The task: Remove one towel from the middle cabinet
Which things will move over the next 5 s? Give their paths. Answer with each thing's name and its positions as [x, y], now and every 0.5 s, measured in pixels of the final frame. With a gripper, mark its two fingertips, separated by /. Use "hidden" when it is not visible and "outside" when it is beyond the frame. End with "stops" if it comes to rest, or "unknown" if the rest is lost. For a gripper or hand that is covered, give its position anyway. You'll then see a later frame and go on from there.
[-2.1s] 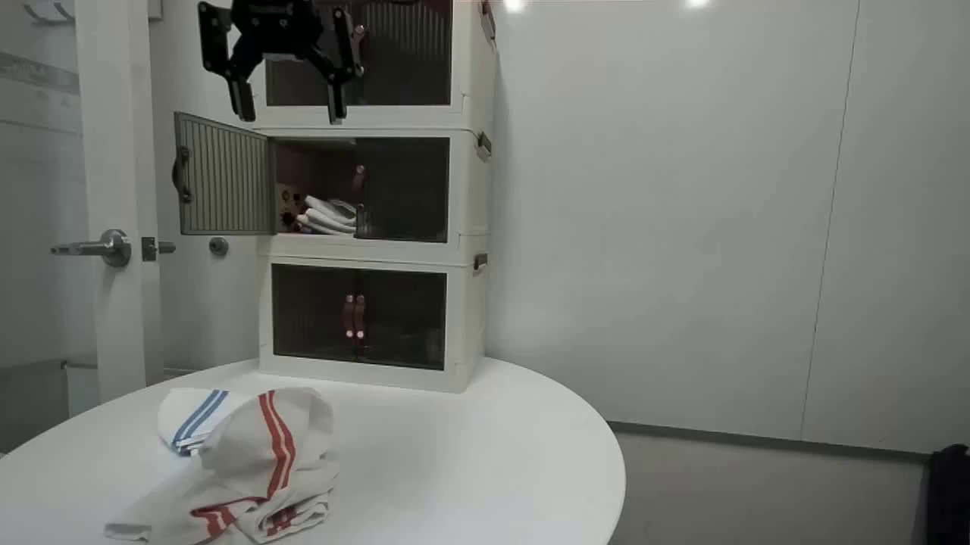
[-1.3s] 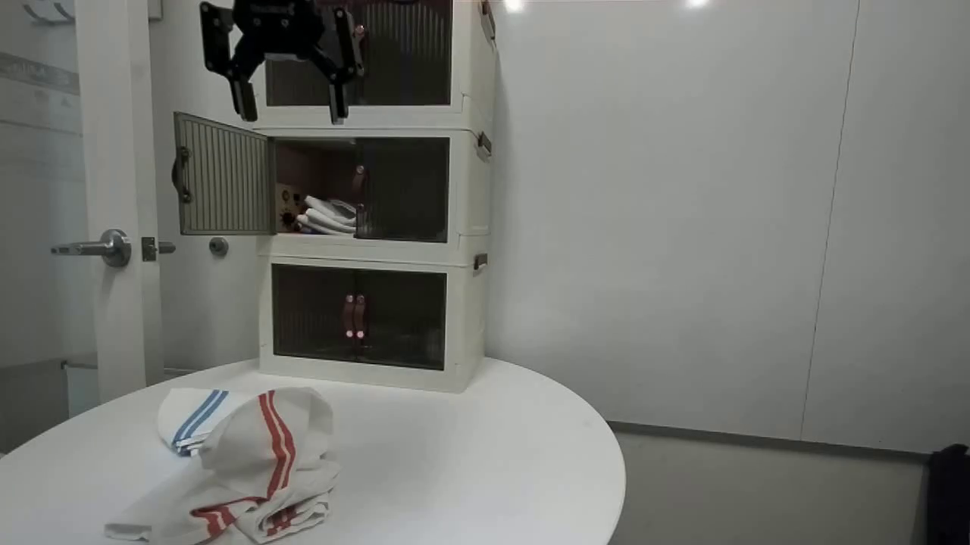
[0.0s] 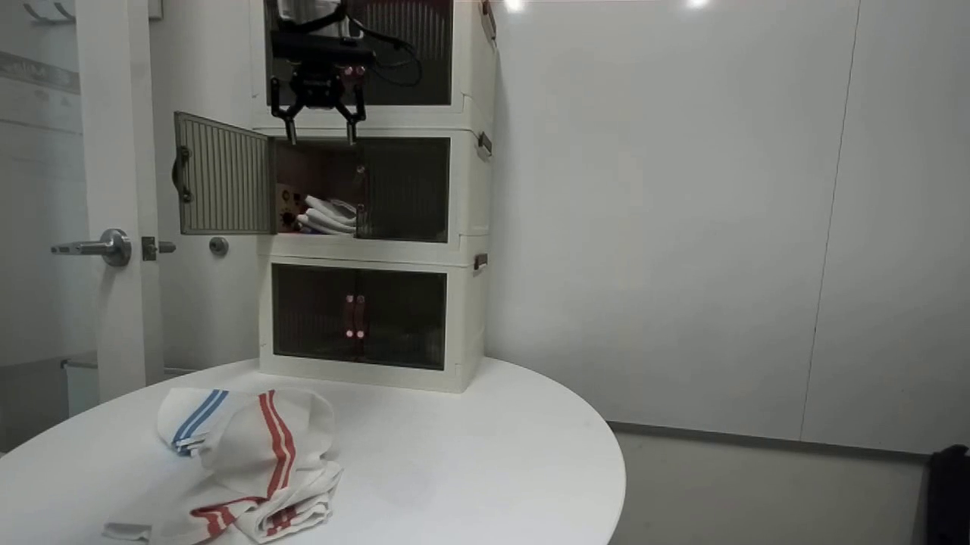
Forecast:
gripper: [350, 145]/[299, 145] [351, 166]/[306, 168] [353, 165]/[307, 167] [356, 161]/[312, 163] [356, 161]/[311, 161] [356, 162]/[310, 163] [321, 184]/[273, 188] [307, 183]/[263, 197] [321, 181]/[281, 196] [340, 177]/[300, 187] [333, 188]/[292, 192]

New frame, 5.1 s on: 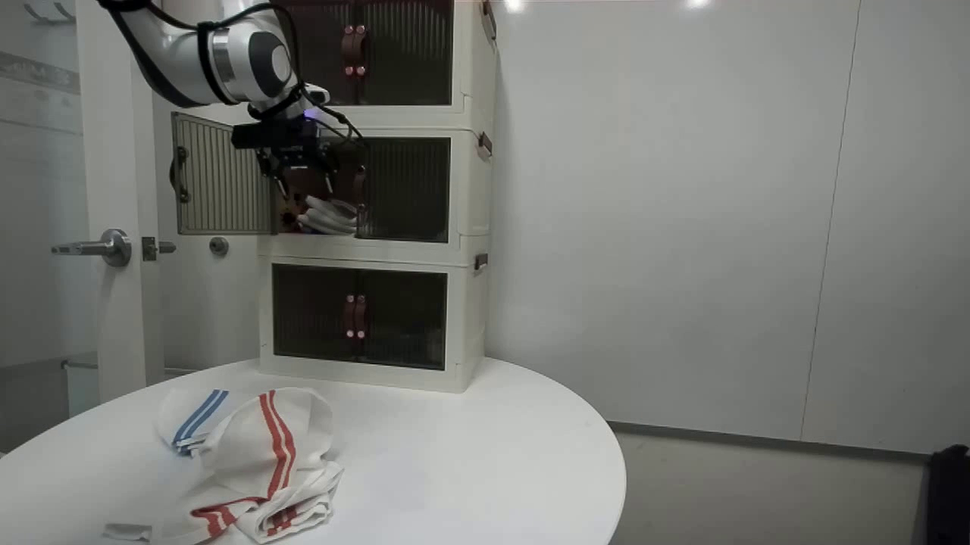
white towel with blue stripes: [336, 210] [336, 210] [336, 210] [336, 210] [337, 211] [338, 212] [339, 210] [341, 203] [320, 199] [297, 194] [268, 214]
gripper: [331, 191]/[290, 194] [337, 199]/[296, 202] [340, 201]/[301, 205] [337, 199]/[300, 204] [329, 204]/[314, 206] [325, 204]/[320, 205] [325, 205]/[322, 205] [336, 188]/[333, 189] [307, 145]/[304, 146] [267, 131]/[264, 131] [255, 152]/[251, 152]

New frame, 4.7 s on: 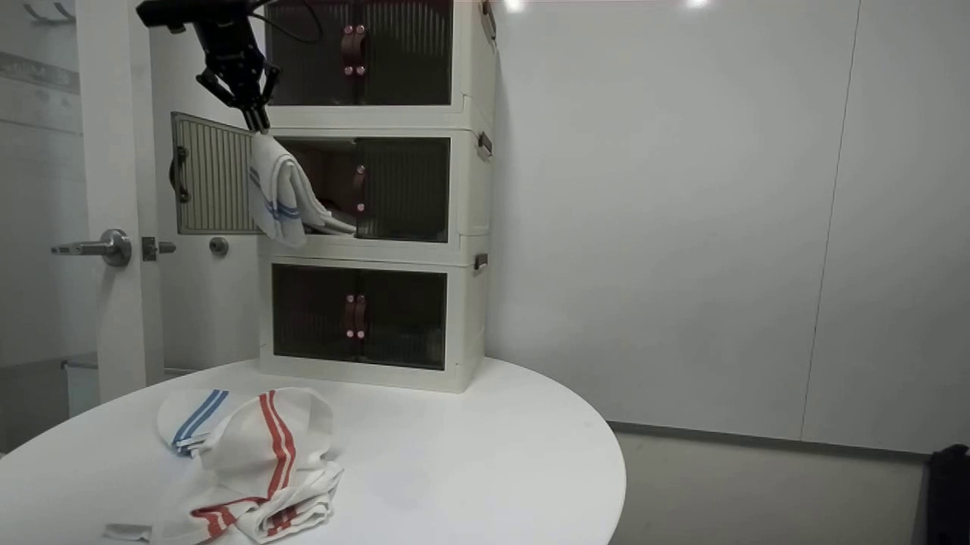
white towel with blue stripes: [286, 192] [251, 233] [211, 270] [169, 306] [151, 348] [158, 379] [164, 394] [168, 405] [167, 430] stops
gripper: [266, 133]/[262, 134] [240, 172]/[236, 173] [204, 200]/[200, 200] [161, 227]/[156, 227] [148, 277]/[142, 276] [164, 302]/[159, 301] [176, 324]/[171, 323] [207, 330]/[195, 328] [266, 301]/[224, 299] [290, 232]/[237, 230] [281, 184]/[224, 185]

